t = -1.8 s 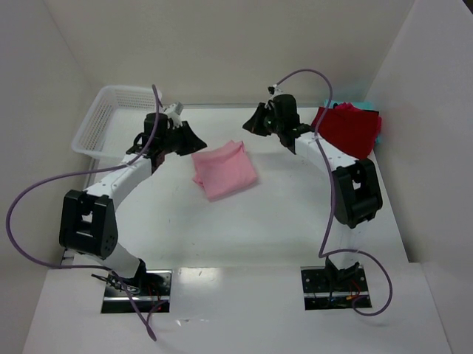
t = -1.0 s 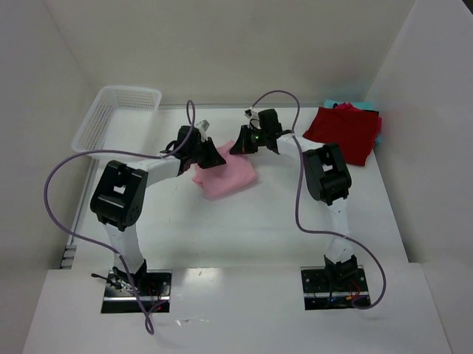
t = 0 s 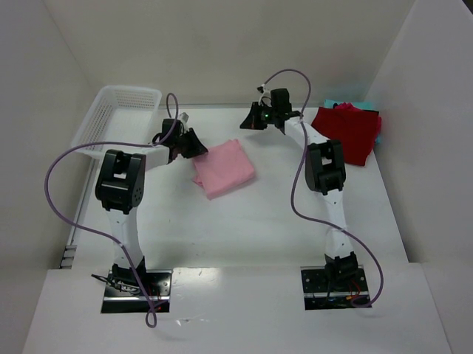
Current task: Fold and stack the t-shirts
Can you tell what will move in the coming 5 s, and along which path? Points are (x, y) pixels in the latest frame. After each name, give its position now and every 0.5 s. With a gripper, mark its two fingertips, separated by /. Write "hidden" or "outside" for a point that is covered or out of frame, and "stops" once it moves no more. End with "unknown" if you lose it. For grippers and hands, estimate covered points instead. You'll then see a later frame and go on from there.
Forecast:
robot's left gripper: (204, 151)/(207, 150) (190, 131)/(205, 127) (210, 163)/(214, 162) (214, 169)/(217, 168) (212, 156)/(218, 155) (229, 187)/(229, 187) (221, 192)/(221, 192) (220, 190)/(220, 190) (218, 150)/(218, 150) (206, 158)/(206, 158) (196, 153)/(196, 153)
robot's right gripper: (239, 128)/(239, 128) (247, 132)/(247, 132) (232, 155)/(232, 155) (235, 169)/(235, 169) (236, 148)/(236, 148) (243, 175)/(243, 175) (242, 174)/(242, 174) (254, 163)/(254, 163) (243, 117)/(243, 117) (228, 152)/(228, 152) (234, 148)/(234, 148)

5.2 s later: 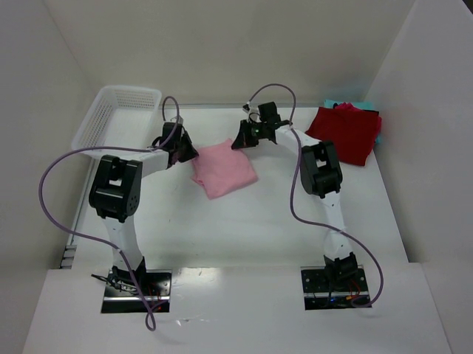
folded pink t-shirt: (224, 168) (222, 167) (222, 167) (222, 167) (222, 167) (222, 167) (222, 167) (222, 167) (221, 169) (221, 168) (237, 149)
robot's left gripper: (198, 153)/(198, 153) (196, 152)/(196, 152) (181, 142)/(198, 136) (185, 154)/(203, 149) (193, 167)/(210, 163) (199, 173)/(215, 170) (200, 174)/(216, 170) (200, 174)/(216, 170) (199, 175)/(215, 171) (188, 158)/(208, 154) (179, 149)/(200, 146)
robot's right gripper: (232, 147)/(232, 147) (243, 145)/(243, 145) (240, 128)/(255, 126) (243, 163)/(258, 163) (239, 163)/(252, 162) (237, 157)/(249, 157) (237, 159)/(246, 159) (232, 162)/(241, 162) (236, 167)/(236, 167) (241, 160)/(241, 160) (263, 139)/(263, 139)

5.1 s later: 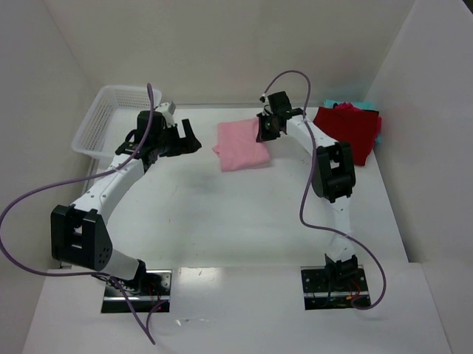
folded pink t-shirt: (241, 145) (267, 133) (299, 125) (330, 117) (339, 119) (345, 122) stops
robot's left gripper: (180, 148)/(200, 145) (179, 152)/(200, 150) (181, 154)/(201, 151) (182, 156)/(202, 154) (182, 158)/(201, 155) (183, 160)/(203, 157) (185, 160)/(204, 157) (186, 156)/(205, 153) (187, 151)/(206, 149) stops
robot's right gripper: (258, 141)/(258, 141) (285, 128)/(285, 128) (328, 109)/(328, 109) (347, 112)/(347, 112) (355, 115)/(355, 115) (363, 120)/(363, 120) (352, 121)/(371, 124) (332, 99)/(358, 101) (344, 128)/(353, 130) (354, 138)/(366, 141) (354, 117)/(369, 122)

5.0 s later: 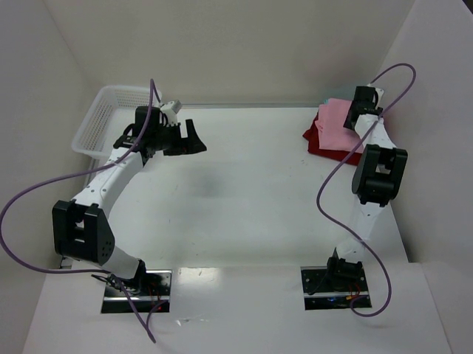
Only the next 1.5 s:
robot's left gripper: (187, 150)/(205, 148) (187, 147)/(205, 145) (185, 144)/(204, 142) (182, 138)/(201, 137)
robot's right gripper: (354, 127)/(368, 131) (350, 114)/(366, 120) (344, 114)/(361, 120) (334, 99)/(357, 106)

